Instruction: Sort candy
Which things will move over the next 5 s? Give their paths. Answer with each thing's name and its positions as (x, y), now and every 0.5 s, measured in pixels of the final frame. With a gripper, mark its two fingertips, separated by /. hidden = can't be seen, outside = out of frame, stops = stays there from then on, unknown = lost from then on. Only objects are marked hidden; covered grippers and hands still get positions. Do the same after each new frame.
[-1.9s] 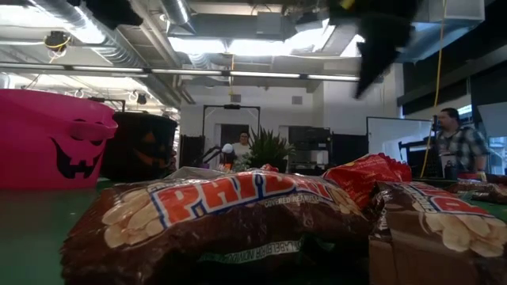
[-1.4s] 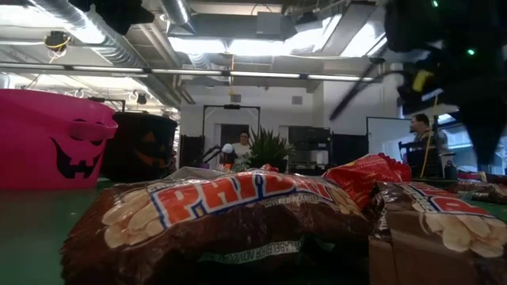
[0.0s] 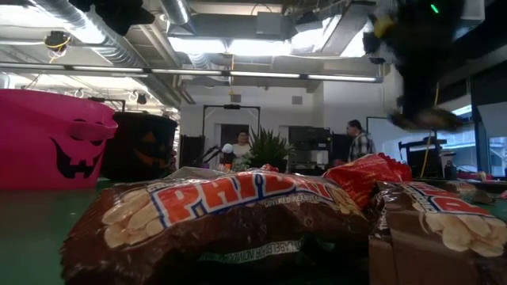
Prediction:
brown wrapped candy bar: (428, 120) (301, 6) hidden hidden hidden hidden hidden hidden hidden hidden hidden
robot's left gripper: (151, 18)/(139, 5) outside (241, 6)/outside (250, 26)/(251, 9) (236, 31)/(236, 27) (145, 78)/(147, 78) (136, 105)/(144, 106) (169, 26)/(168, 13) outside outside outside
robot's right gripper: (402, 119)/(403, 119) outside outside outside outside/(236, 2) outside/(253, 11) (255, 6)/(265, 19) (310, 38)/(319, 47) (366, 51)/(373, 52) (426, 128)/(431, 128) outside

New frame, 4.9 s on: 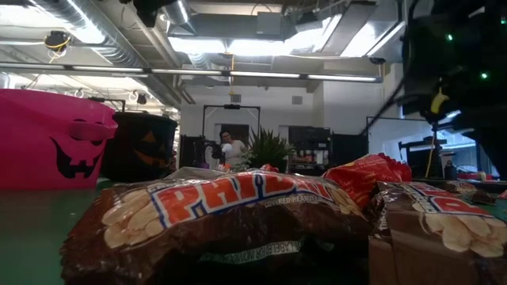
red candy packet: hidden hidden hidden hidden (249, 4) hidden (198, 2) (190, 2) hidden hidden hidden
robot's left gripper: outside outside outside outside outside outside (226, 12)/outside outside outside outside outside
robot's right gripper: outside outside outside (450, 143)/(451, 143) (271, 1)/(271, 2) outside outside outside outside outside outside/(261, 2)

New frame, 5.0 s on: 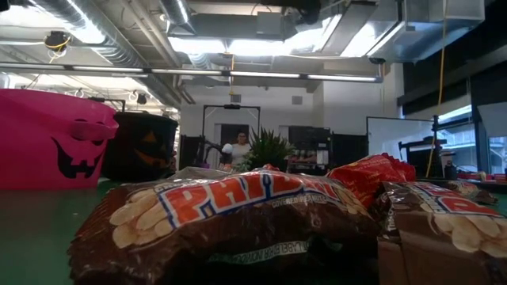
small red wrapped candy: (269, 169) (269, 169) (269, 169) (269, 169) hidden hidden (227, 81) (196, 17) hidden hidden hidden
robot's left gripper: outside outside outside outside outside outside (152, 12)/(142, 2) (185, 23)/(177, 25) (203, 16)/(202, 22) (201, 5)/(201, 7) outside
robot's right gripper: outside/(261, 2) (267, 25)/(273, 39) (261, 115)/(273, 119) (261, 162)/(274, 165) (262, 179)/(270, 181) (262, 166)/(264, 167) (222, 69)/(224, 73) (200, 15)/(201, 19) (198, 6)/(199, 10) outside/(199, 18) outside/(222, 16)

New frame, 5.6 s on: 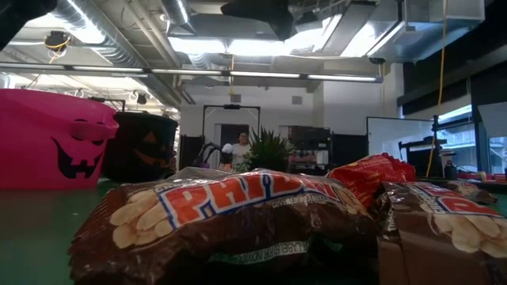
robot's left gripper: outside outside outside outside (93, 2)/outside outside outside outside stops
robot's right gripper: outside/(222, 12) outside/(221, 10) outside/(221, 12) outside/(224, 19) (221, 40)/(237, 58) (220, 103)/(237, 114) (224, 153)/(243, 160) (222, 168)/(240, 169) (224, 190)/(242, 189) (234, 188)/(234, 188) (223, 146)/(224, 146)

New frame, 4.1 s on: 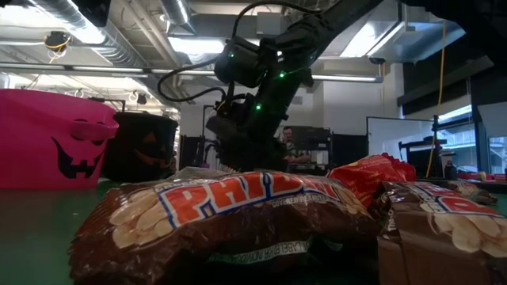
robot's right gripper: (225, 191)/(241, 191) (235, 184)/(236, 184) (222, 149)/(224, 149) (217, 171)/(236, 170) (220, 200)/(237, 196) (225, 190)/(231, 189) (196, 126)/(202, 128) (214, 136)/(219, 135) (211, 181)/(232, 179) (220, 196)/(241, 193) (228, 184)/(229, 184)

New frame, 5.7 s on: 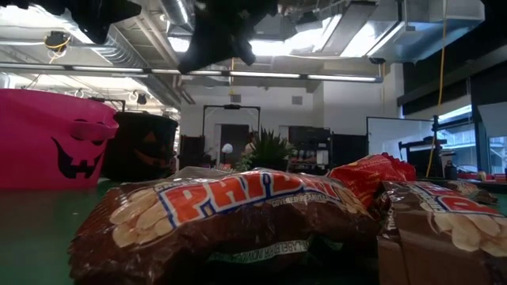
red and white wrapped candy: (224, 169) (224, 169) (224, 169) (218, 161) (202, 143) (186, 123) (173, 96) (161, 70) (151, 48) hidden hidden
robot's left gripper: (138, 6)/outside (138, 7)/outside (138, 7)/outside (138, 6)/outside (138, 7)/outside (137, 36)/(124, 19) (143, 48)/(136, 32) (154, 64)/(149, 50) (148, 54)/(148, 53) outside outside
robot's right gripper: (183, 74)/(183, 75) (181, 132)/(201, 138) (184, 192)/(207, 186) (203, 190)/(209, 188) (205, 168)/(208, 168) (193, 112)/(195, 112) (169, 53)/(171, 54) (156, 40)/(159, 41) (156, 40)/(159, 41) outside outside

